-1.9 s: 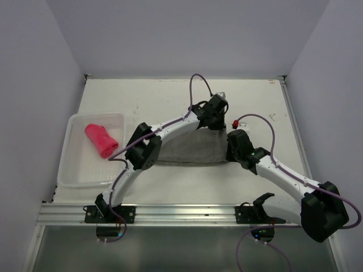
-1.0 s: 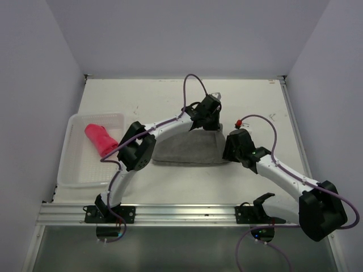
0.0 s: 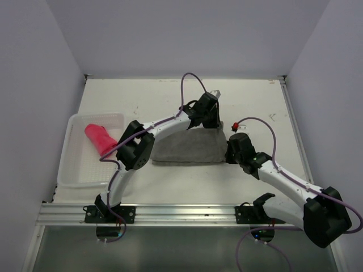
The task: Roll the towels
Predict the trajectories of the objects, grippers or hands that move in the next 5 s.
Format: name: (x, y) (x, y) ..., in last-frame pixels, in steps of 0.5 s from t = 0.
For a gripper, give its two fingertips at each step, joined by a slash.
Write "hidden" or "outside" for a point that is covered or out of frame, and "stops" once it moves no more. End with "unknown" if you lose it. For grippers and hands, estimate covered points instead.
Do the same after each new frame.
robot's left gripper: (220, 126)/(221, 126) (217, 128)/(218, 128) (215, 131)/(215, 131) (212, 132)/(212, 132) (211, 133)/(211, 133) (211, 133)/(211, 133) (210, 133)/(210, 133) stops
robot's right gripper: (226, 155)/(227, 155) (225, 154)/(225, 154) (222, 155)/(223, 155) (219, 157)/(219, 157) (214, 157)/(215, 157) (211, 158)/(213, 158) (206, 160)/(213, 159) (211, 153)/(218, 154) (217, 153)/(224, 156) (212, 155)/(219, 158) (212, 155)/(219, 159)

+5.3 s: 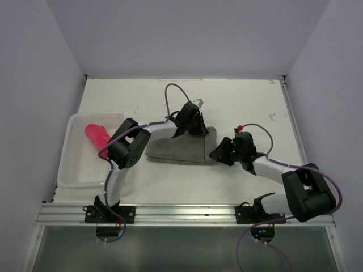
robot's left gripper: (207, 133)/(207, 133) (206, 132)/(206, 132) (200, 130)/(203, 130) (198, 130)/(201, 130) (193, 128)/(196, 127) (195, 129)/(199, 128) (196, 125)/(199, 123) (200, 130)/(202, 128) (198, 135)/(201, 133) (197, 133)/(200, 132) (196, 132)/(199, 131)
robot's right gripper: (210, 155)/(215, 158) (210, 155)/(212, 156) (212, 154)/(214, 154) (213, 154)/(216, 154) (211, 154)/(213, 153) (209, 155)/(211, 154) (207, 155)/(209, 154) (207, 156)/(209, 155) (207, 155)/(209, 155) (206, 154)/(209, 154) (205, 153)/(212, 152)

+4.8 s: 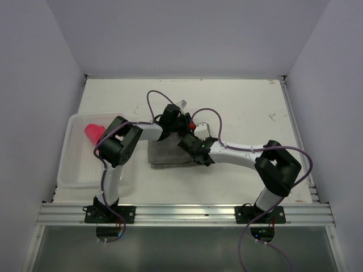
robot's left gripper: (196, 133)/(200, 132) (195, 132)/(198, 131) (195, 132)/(198, 131) (195, 132)/(198, 131) (193, 131)/(197, 130) (187, 125)/(191, 124) (192, 125)/(195, 123) (194, 125)/(197, 123) (195, 127)/(197, 125) (193, 131)/(196, 128) (193, 130)/(196, 128)
robot's right gripper: (205, 154)/(211, 153) (205, 152)/(216, 151) (205, 143)/(216, 145) (203, 145)/(212, 147) (206, 145)/(208, 145) (206, 146)/(208, 145) (203, 146)/(205, 145) (200, 146)/(202, 146) (199, 146)/(201, 145) (201, 146)/(203, 145) (198, 145)/(206, 143)

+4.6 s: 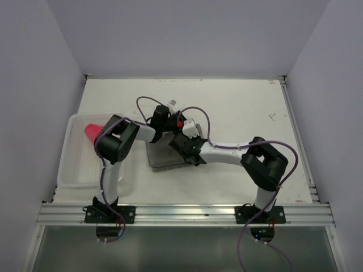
robot's right gripper: (200, 145)/(202, 145) (197, 143)/(208, 141) (203, 150)/(213, 151) (205, 154)/(207, 154) (200, 156)/(202, 155) (195, 158)/(196, 157) (194, 155)/(203, 151) (201, 154)/(210, 155) (207, 145)/(214, 149) (205, 151)/(210, 154) (200, 152)/(205, 155)

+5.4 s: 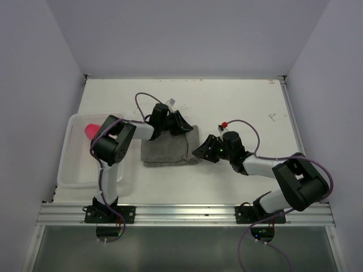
grey towel: (170, 146) (169, 146) (169, 148) (171, 151) stops
robot's left gripper: (189, 130)/(192, 129) (188, 130)/(191, 129) (184, 130)/(188, 128) (180, 130)/(184, 129) (176, 129)/(180, 128) (180, 128)/(182, 126) (185, 127)/(187, 125) (187, 132)/(189, 130) (184, 134)/(187, 132) stops
robot's right gripper: (193, 153)/(198, 155) (190, 154)/(194, 156) (196, 153)/(197, 153) (199, 153)/(200, 153) (197, 156)/(197, 156) (196, 156)/(197, 156) (196, 157)/(197, 156) (196, 157)/(196, 157) (193, 157)/(196, 155) (198, 149)/(206, 148) (198, 150)/(206, 152)

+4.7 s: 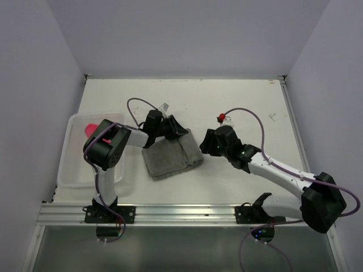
robot's left gripper: (184, 134)/(187, 132) (184, 134)/(187, 132) (184, 134)/(187, 132) (183, 134)/(186, 132) (176, 134)/(180, 132) (174, 129)/(178, 128) (176, 133)/(180, 131) (180, 131)/(183, 130) (183, 137)/(186, 136) (167, 129)/(174, 127) (172, 134)/(177, 133)
robot's right gripper: (200, 146)/(209, 147) (194, 151)/(201, 153) (191, 154)/(199, 157) (190, 155)/(190, 155) (194, 154)/(195, 154) (189, 160)/(189, 160) (187, 161)/(188, 161) stops

